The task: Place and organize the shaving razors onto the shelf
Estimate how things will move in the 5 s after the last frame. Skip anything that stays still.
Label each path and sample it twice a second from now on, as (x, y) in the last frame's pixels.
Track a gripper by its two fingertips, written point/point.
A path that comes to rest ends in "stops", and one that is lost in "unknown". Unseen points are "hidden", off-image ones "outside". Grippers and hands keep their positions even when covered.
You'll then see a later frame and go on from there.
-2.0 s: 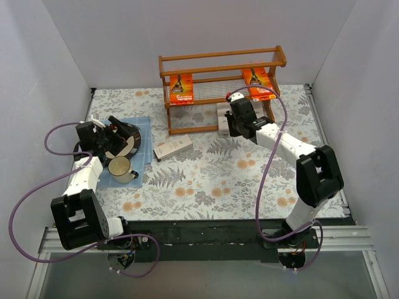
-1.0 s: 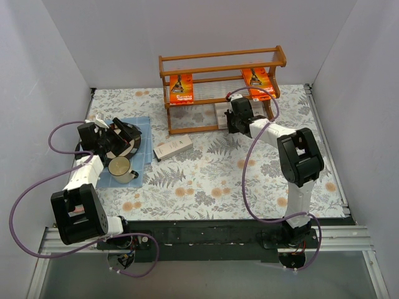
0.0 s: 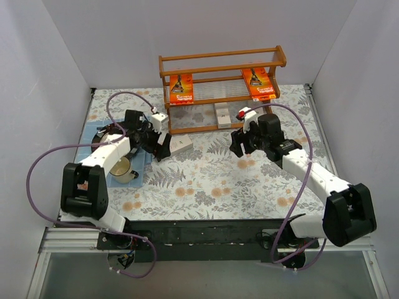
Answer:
white razor box: (173, 148) (173, 148) (189, 177) (202, 179) (204, 177) (203, 176) (202, 176) (201, 176) (200, 176) (193, 163) (181, 150)
robot's left gripper: (155, 145)/(170, 154) (164, 145)/(176, 156) (182, 173)/(184, 184) (200, 149)/(193, 167) (198, 170)/(202, 178) (189, 188)/(197, 190) (184, 184)/(200, 187) (186, 181)/(202, 186) (189, 186)/(203, 191) (180, 170)/(192, 172) (169, 155)/(181, 155)
robot's right gripper: (230, 147)/(242, 139) (230, 148)/(241, 136) (237, 153)/(247, 139) (234, 158)/(241, 145) (222, 174)/(227, 166) (211, 191)/(214, 185) (212, 182)/(215, 176) (241, 164)/(247, 159) (248, 168)/(254, 164) (248, 167)/(255, 164) (247, 159)/(254, 155)

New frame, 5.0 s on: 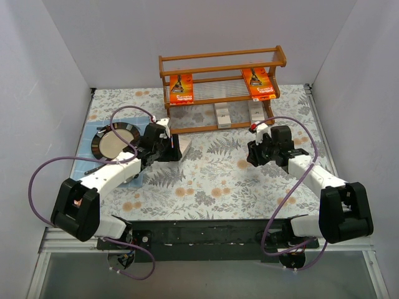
white razor box: (181, 149) (176, 137) (175, 128) (176, 124) (177, 123) (177, 123) (177, 123) (178, 123) (178, 123) (178, 123) (178, 120)
robot's left gripper: (169, 155)/(181, 155) (163, 141)/(175, 139) (163, 134)/(175, 132) (167, 136)/(178, 132) (169, 133)/(180, 128) (170, 132)/(181, 128) (169, 132)/(180, 128) (166, 135)/(180, 130) (172, 143)/(173, 142) (180, 146)/(181, 145) (178, 138)/(179, 137)

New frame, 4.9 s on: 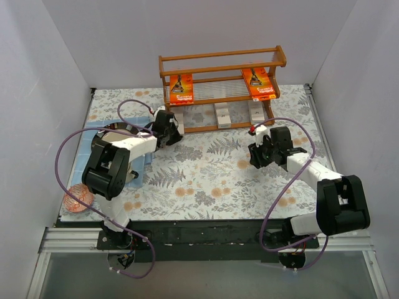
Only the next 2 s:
robot's left gripper: (179, 138)/(180, 137) (179, 132)/(179, 132) (179, 132)/(180, 132) (170, 152)/(188, 147) (173, 141)/(190, 146)
robot's right gripper: (251, 162)/(257, 158) (250, 161)/(256, 157) (249, 159)/(256, 155) (250, 154)/(266, 146) (264, 155)/(284, 148)

